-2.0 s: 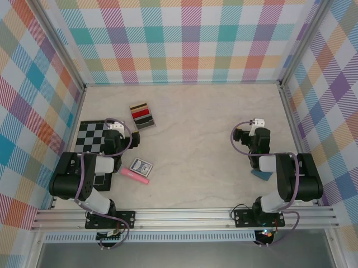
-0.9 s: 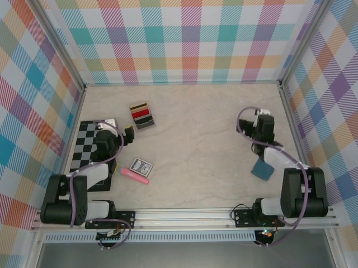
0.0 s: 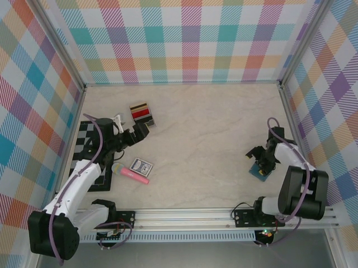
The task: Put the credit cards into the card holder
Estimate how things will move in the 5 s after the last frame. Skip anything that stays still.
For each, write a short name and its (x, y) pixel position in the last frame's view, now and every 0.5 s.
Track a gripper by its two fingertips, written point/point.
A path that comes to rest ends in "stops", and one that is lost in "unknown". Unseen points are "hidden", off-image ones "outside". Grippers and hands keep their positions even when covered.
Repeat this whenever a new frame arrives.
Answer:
teal card holder wallet: (261, 170) (223, 163) (213, 161) (209, 160) (206, 158) (200, 154) hidden hidden (195, 165) (195, 172) (204, 185)
robot's left gripper: (134, 136)/(148, 129) (142, 141)/(156, 135) (154, 151)/(169, 146) (160, 152)/(175, 148) (159, 151)/(175, 147) (139, 148)/(157, 142) (124, 151)/(141, 140) (131, 151)/(146, 140) (134, 152)/(149, 142) (132, 152)/(148, 142) (159, 151)/(173, 147)
robot's right gripper: (249, 158)/(258, 170) (208, 157)/(220, 164) (211, 151)/(224, 156) (211, 159)/(220, 161) (211, 156)/(212, 156) (201, 149)/(202, 148) (195, 157)/(197, 155) (190, 165)/(204, 162) (181, 154)/(191, 155) (182, 173)/(190, 170) (207, 181)/(214, 182)

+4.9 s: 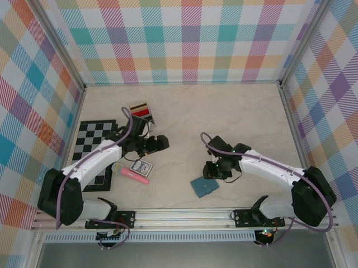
teal card holder wallet: (205, 186) (199, 181) (191, 173) (191, 173) (191, 173) (190, 173) (191, 173) (192, 172) (192, 170) stops
robot's left gripper: (153, 150)/(167, 146) (156, 149)/(170, 146) (166, 160)/(177, 157) (179, 169)/(189, 167) (183, 172)/(188, 170) (177, 170)/(187, 169) (183, 173)/(190, 171) (186, 170)/(189, 170) stops
robot's right gripper: (206, 177)/(212, 177) (196, 173)/(203, 174) (196, 164)/(202, 164) (198, 173)/(202, 174) (197, 173)/(201, 174) (198, 172)/(201, 173) (198, 172)/(201, 173) (198, 171)/(202, 172) (195, 163)/(202, 166) (190, 166)/(198, 169) (198, 167)/(200, 168)

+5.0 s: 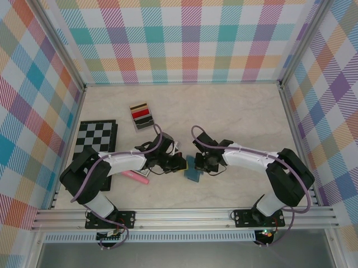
teal card holder wallet: (193, 169) (191, 169) (190, 169) (189, 169) (188, 169) (187, 170) stops
clear plastic stand with cards: (142, 117) (142, 117) (142, 117) (142, 117) (142, 117) (142, 117) (142, 117) (142, 117) (142, 117) (142, 117) (157, 118)
gold credit card: (139, 106) (139, 106) (139, 106) (139, 106) (139, 106) (139, 106) (139, 106) (139, 106) (139, 106) (139, 106) (156, 108)
robot's left gripper: (187, 168)/(187, 168) (185, 168)/(185, 168) (184, 169)/(184, 169) (183, 169)/(183, 169) (182, 169)/(182, 169) (179, 171)/(181, 170) (178, 172)/(180, 171) (163, 152)/(173, 149) (127, 118)/(140, 106) (131, 114)/(141, 101) (148, 113)/(159, 102)
robot's right gripper: (198, 168)/(201, 168) (206, 167)/(213, 169) (199, 159)/(211, 163) (193, 164)/(205, 167) (207, 175)/(215, 177) (206, 174)/(213, 175) (206, 169)/(212, 170) (203, 161)/(212, 161) (197, 149)/(216, 151) (198, 147)/(217, 151) (203, 148)/(220, 154)

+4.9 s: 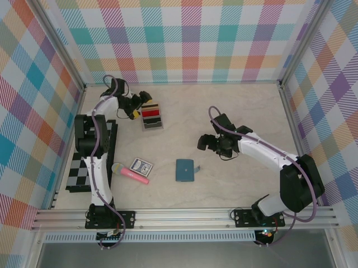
clear plastic stand with cards: (152, 117) (180, 126) (201, 137) (207, 140) stops
gold credit card: (150, 107) (182, 115) (207, 129) (215, 133) (216, 134) stops
robot's left gripper: (142, 113)/(152, 101) (172, 119)/(184, 110) (197, 127)/(210, 121) (199, 126)/(214, 121) (168, 136)/(184, 130) (170, 140)/(185, 133) (193, 140)/(200, 137) (193, 145)/(201, 142) stops
robot's right gripper: (202, 146)/(219, 151) (206, 148)/(221, 156) (213, 151)/(226, 161) (219, 150)/(231, 158) (211, 132)/(224, 133) (207, 131)/(217, 129) (222, 129)/(233, 130) (220, 130)/(231, 131) (220, 132)/(231, 132) (219, 134)/(230, 133) (216, 136)/(227, 135)

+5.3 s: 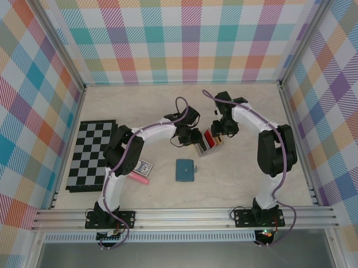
gold credit card: (218, 136) (218, 136) (218, 134) (217, 134) (216, 133) (211, 131) (206, 127) (200, 123) (199, 128) (193, 149) (192, 165)
robot's left gripper: (195, 143)/(200, 142) (195, 144)/(200, 142) (195, 144)/(200, 142) (195, 144)/(200, 142) (192, 144)/(201, 142) (186, 132)/(196, 123) (197, 125)/(200, 121) (199, 121)/(199, 121) (192, 127)/(196, 120) (163, 151)/(173, 143) (162, 161)/(173, 155)
robot's right gripper: (217, 135)/(228, 134) (218, 134)/(226, 133) (219, 132)/(224, 131) (220, 130)/(220, 129) (218, 130)/(218, 130) (210, 130)/(210, 130) (203, 125)/(203, 125) (203, 124)/(204, 126) (205, 126)/(205, 126) (196, 147)/(196, 148) (192, 159)/(193, 159)

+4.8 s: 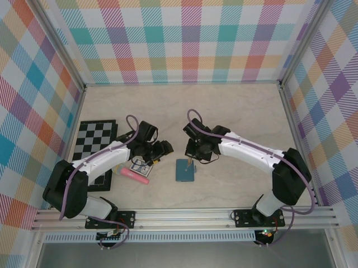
teal card holder wallet: (185, 170) (186, 170) (190, 171) stops
gold credit card: (190, 163) (196, 169) (204, 172) (207, 173) (208, 173) (209, 172) (210, 171) (211, 171) stops
robot's left gripper: (160, 160)/(171, 152) (166, 165)/(178, 160) (173, 167)/(189, 167) (180, 170)/(198, 173) (181, 170)/(200, 174) (181, 169)/(199, 173) (178, 161)/(193, 165) (180, 161)/(189, 163) (182, 162)/(192, 163) (183, 162)/(190, 162) (180, 160)/(180, 160)
robot's right gripper: (192, 155)/(192, 155) (198, 167)/(199, 167) (205, 167)/(206, 167) (211, 170)/(211, 170) (212, 170)/(212, 170) (214, 170)/(214, 170) (215, 170)/(215, 170) stops

